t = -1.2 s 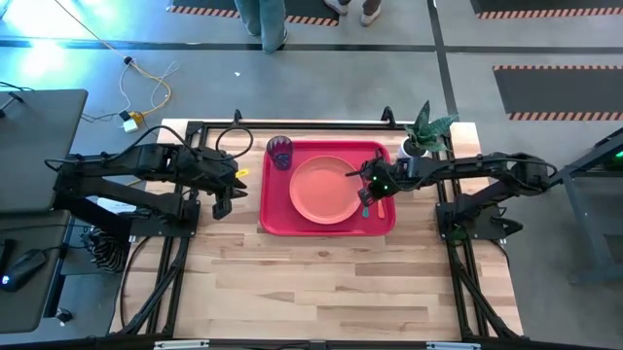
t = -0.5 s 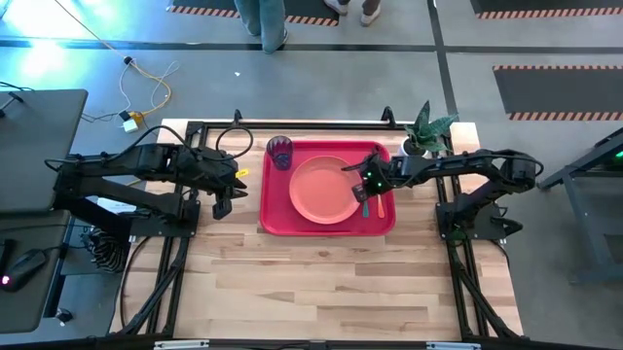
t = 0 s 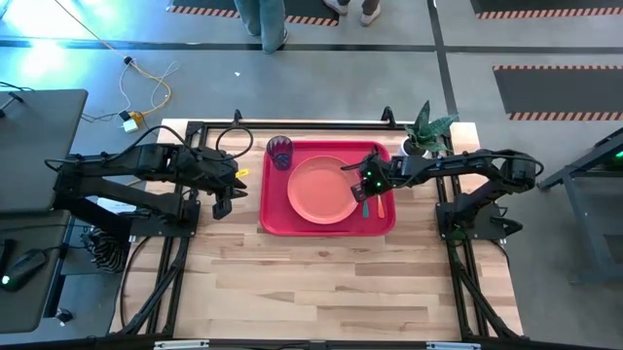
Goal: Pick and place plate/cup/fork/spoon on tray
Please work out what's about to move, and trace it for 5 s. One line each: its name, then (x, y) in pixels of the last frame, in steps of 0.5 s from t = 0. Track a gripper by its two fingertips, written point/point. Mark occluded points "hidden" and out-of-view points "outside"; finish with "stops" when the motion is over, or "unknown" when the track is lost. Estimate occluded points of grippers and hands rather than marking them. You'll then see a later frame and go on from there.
robot's left gripper: (247, 187)/(247, 193) (245, 186)/(246, 192) (248, 192)/(247, 197) (247, 192)/(246, 198) (249, 198)/(248, 204) stops
robot's right gripper: (361, 190)/(364, 188) (358, 185)/(361, 184) (340, 177)/(343, 175) (329, 168)/(331, 165) (328, 171)/(330, 168) (352, 155)/(353, 150) (394, 171)/(394, 167) (391, 197)/(391, 194) (390, 209)/(389, 205) stops

